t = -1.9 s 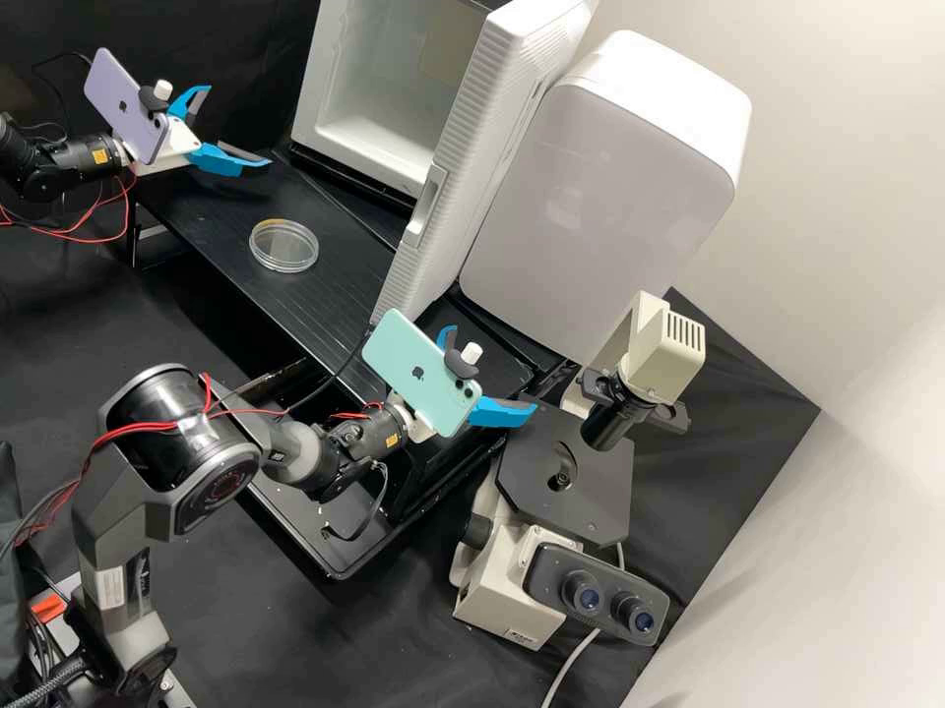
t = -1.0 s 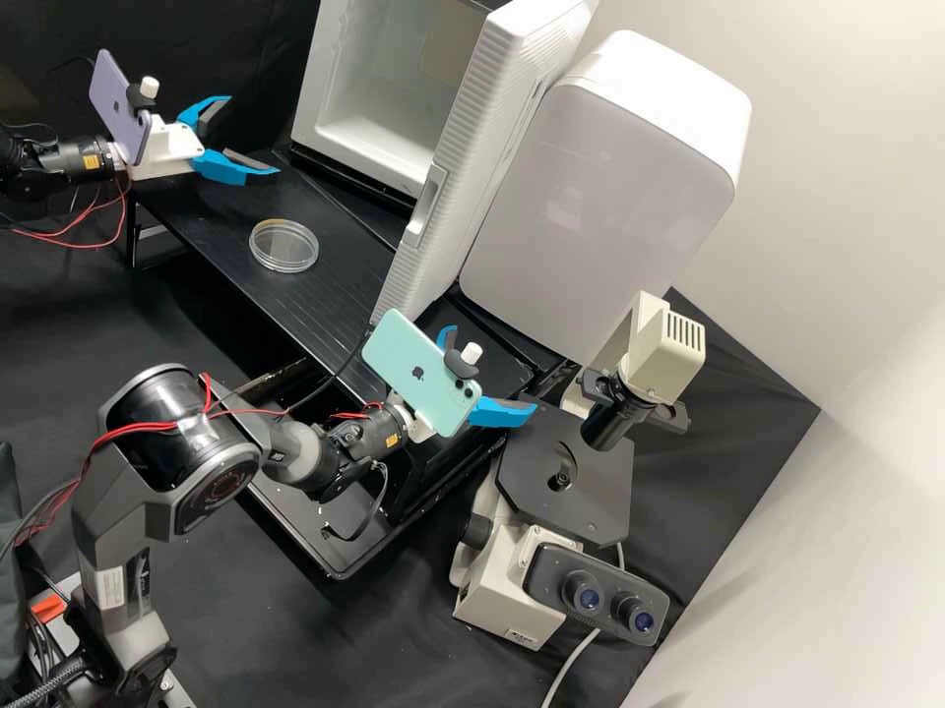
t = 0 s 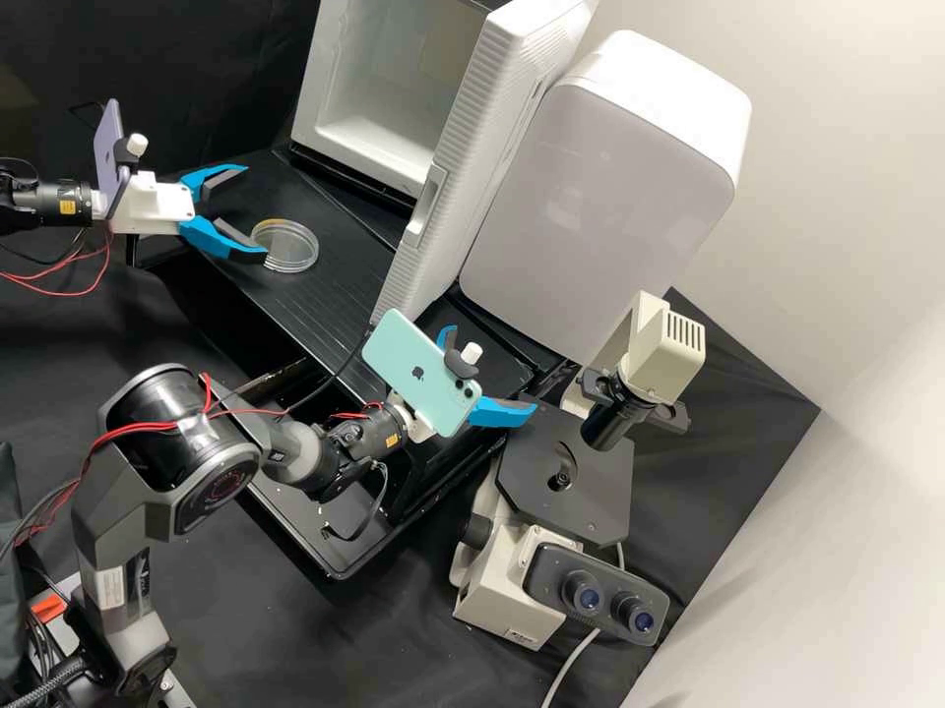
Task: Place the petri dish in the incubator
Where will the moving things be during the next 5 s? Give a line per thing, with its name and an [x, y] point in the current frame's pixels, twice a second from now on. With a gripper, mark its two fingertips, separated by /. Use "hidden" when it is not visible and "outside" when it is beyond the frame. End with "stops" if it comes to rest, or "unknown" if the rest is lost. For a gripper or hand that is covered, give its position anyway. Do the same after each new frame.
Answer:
robot's left gripper: [255, 252]/[233, 176] [268, 280]/[248, 211] [286, 284]/[272, 223] [295, 265]/[288, 239] stops

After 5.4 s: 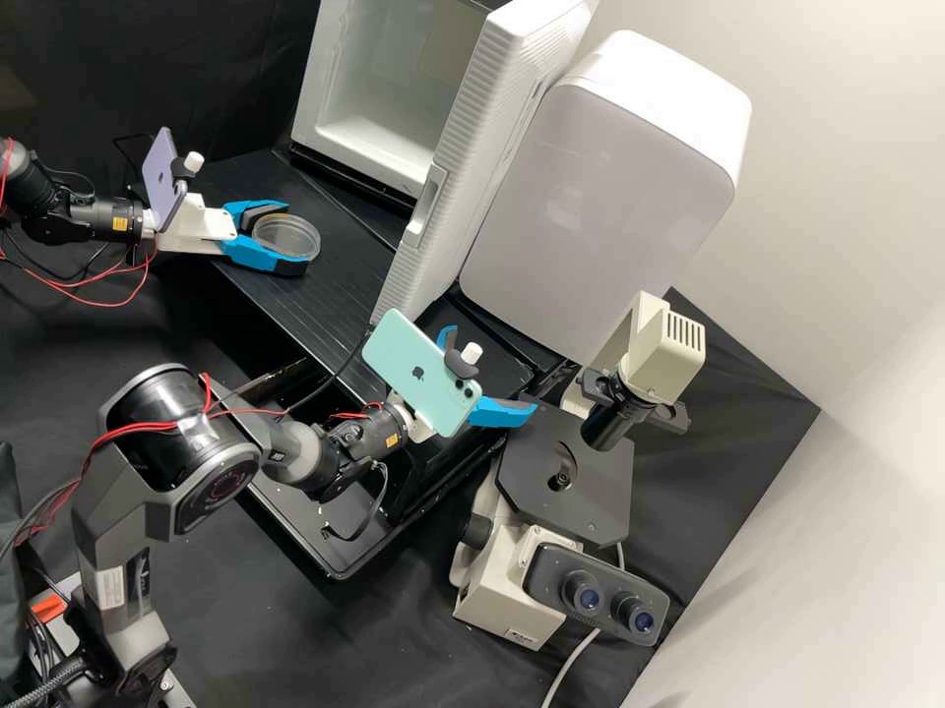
clear petri dish: [286, 239] [284, 224] [282, 209] [286, 188] [311, 152] [348, 131] [377, 130] [391, 135] [399, 138] stops
robot's left gripper: [296, 260]/[286, 233] [291, 244]/[280, 216] [291, 225]/[282, 196] [290, 214]/[282, 185] [320, 162]/[308, 133] [367, 146]/[346, 121] [398, 141]/[373, 117] [410, 147]/[381, 123] [422, 148]/[392, 127] [440, 162]/[370, 113] [437, 159]/[367, 109]

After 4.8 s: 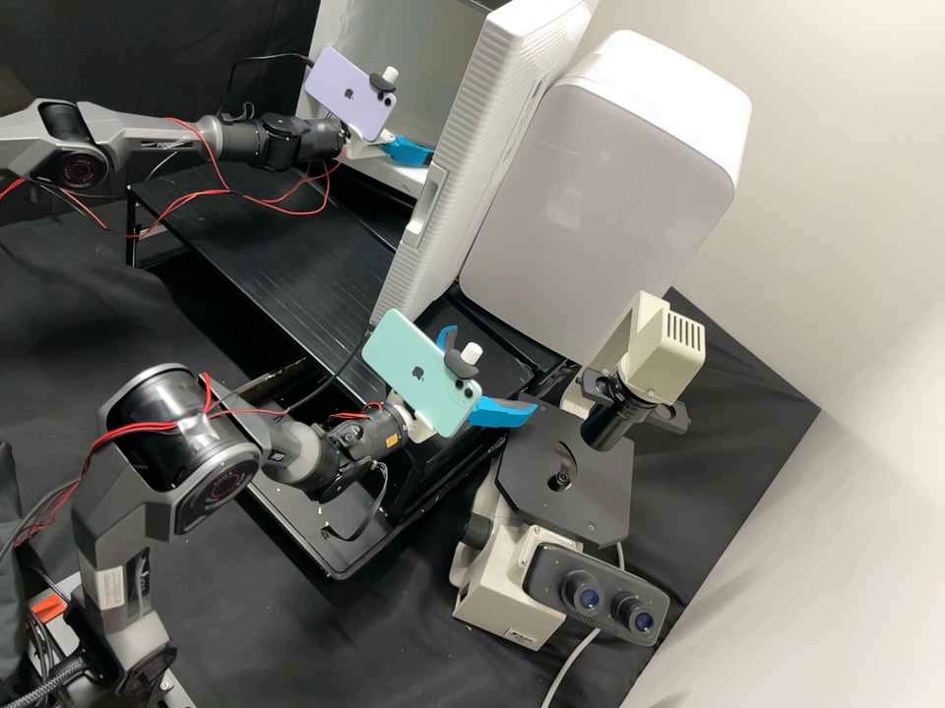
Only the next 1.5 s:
robot's left gripper: [439, 161]/[370, 111] [431, 165]/[362, 111] [426, 176]/[362, 120] [409, 203]/[357, 138]

